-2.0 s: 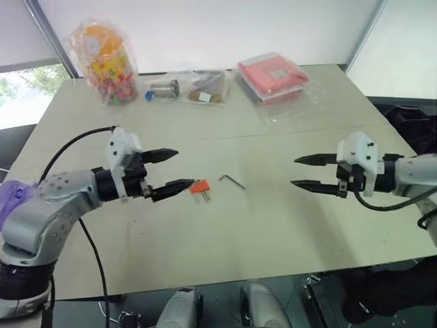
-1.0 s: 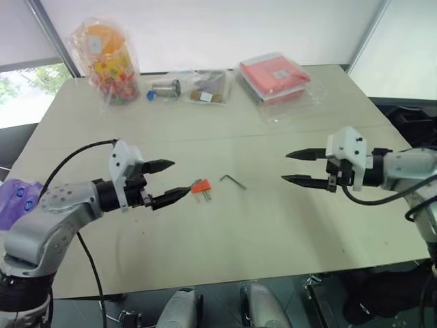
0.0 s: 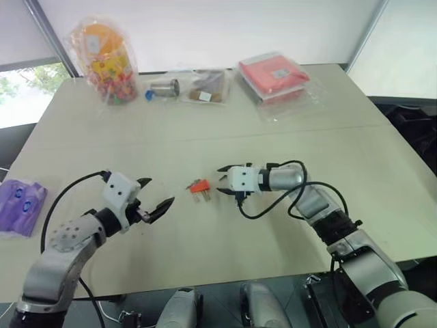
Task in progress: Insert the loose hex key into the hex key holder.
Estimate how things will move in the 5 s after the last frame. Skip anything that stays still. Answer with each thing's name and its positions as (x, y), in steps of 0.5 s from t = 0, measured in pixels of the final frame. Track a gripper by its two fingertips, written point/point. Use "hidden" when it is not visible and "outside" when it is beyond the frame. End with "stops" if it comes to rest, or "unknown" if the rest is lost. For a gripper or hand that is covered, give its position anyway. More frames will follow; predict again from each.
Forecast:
orange hex key holder: (200, 189) (200, 189) (196, 190) (195, 190) (196, 190) (202, 184) (210, 160) (207, 137) (201, 139) stops
left gripper: (152, 179)/(175, 197) (144, 180)/(168, 197) (141, 180)/(166, 197) (142, 180)/(167, 197) (144, 177)/(169, 194) (145, 167)/(170, 184) (161, 145)/(182, 159) (186, 124)/(202, 137) (197, 123)/(212, 135) (199, 131)/(214, 144) (203, 133)/(211, 140)
right gripper: (216, 170)/(216, 189) (208, 178)/(206, 195) (201, 179)/(200, 197) (198, 180)/(197, 197) (201, 178)/(200, 194) (206, 176)/(206, 187) (215, 152)/(214, 164) (214, 128)/(212, 143) (208, 129)/(208, 145) stops

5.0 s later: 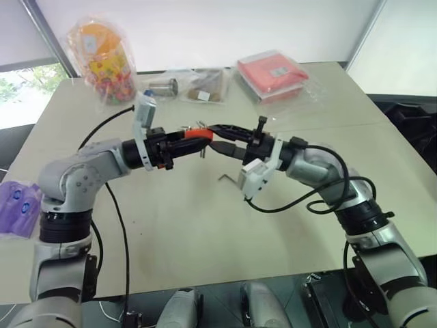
orange hex key holder: (198, 137) (202, 140) (200, 140) (188, 142) (182, 141) (181, 143) (185, 135) (199, 119) (202, 118) (204, 118) (206, 118)
L-shaped metal hex key: (233, 181) (233, 181) (233, 181) (233, 181) (233, 181) (231, 182) (253, 105) (236, 68) (224, 75) (213, 81) (212, 82)
left gripper: (203, 133)/(211, 140) (207, 137)/(213, 141) (206, 138)/(213, 142) (195, 140)/(201, 144) (188, 139)/(195, 143) (187, 141)/(194, 146) (192, 133)/(199, 137) (206, 117)/(212, 120) (208, 117)/(215, 120) (210, 116)/(217, 119) (212, 117)/(218, 120)
right gripper: (207, 127)/(208, 143) (209, 131)/(210, 150) (213, 138)/(213, 171) (241, 147)/(228, 178) (239, 168)/(221, 188) (227, 175)/(224, 178) (251, 96)/(248, 98) (238, 52)/(235, 54) (226, 58)/(222, 60) (214, 64)/(210, 66) (213, 64)/(209, 66)

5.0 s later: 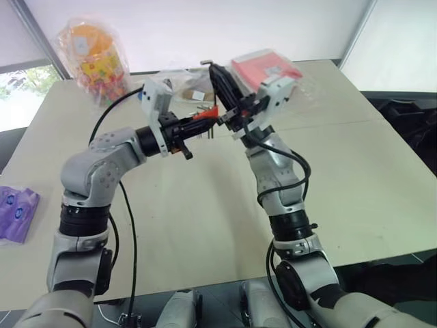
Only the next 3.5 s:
orange hex key holder: (206, 118) (204, 116) (205, 117) (208, 120) (210, 123) (241, 169) (246, 181) (247, 182)
L-shaped metal hex key: (212, 82) (211, 82) (212, 92) (215, 108) (218, 125) (247, 171) (250, 183) (252, 184)
left gripper: (212, 117)/(218, 120) (209, 114)/(216, 117) (210, 115)/(217, 118) (212, 118)/(219, 120) (214, 120)/(221, 123) (244, 166)/(250, 169) (240, 176)/(249, 181) (228, 174)/(243, 182)
right gripper: (213, 64)/(209, 66) (212, 64)/(208, 67) (226, 73)/(216, 80) (250, 88)/(231, 101) (274, 102)/(246, 122) (314, 127)/(283, 146) (315, 127)/(283, 147) (305, 128)/(275, 149)

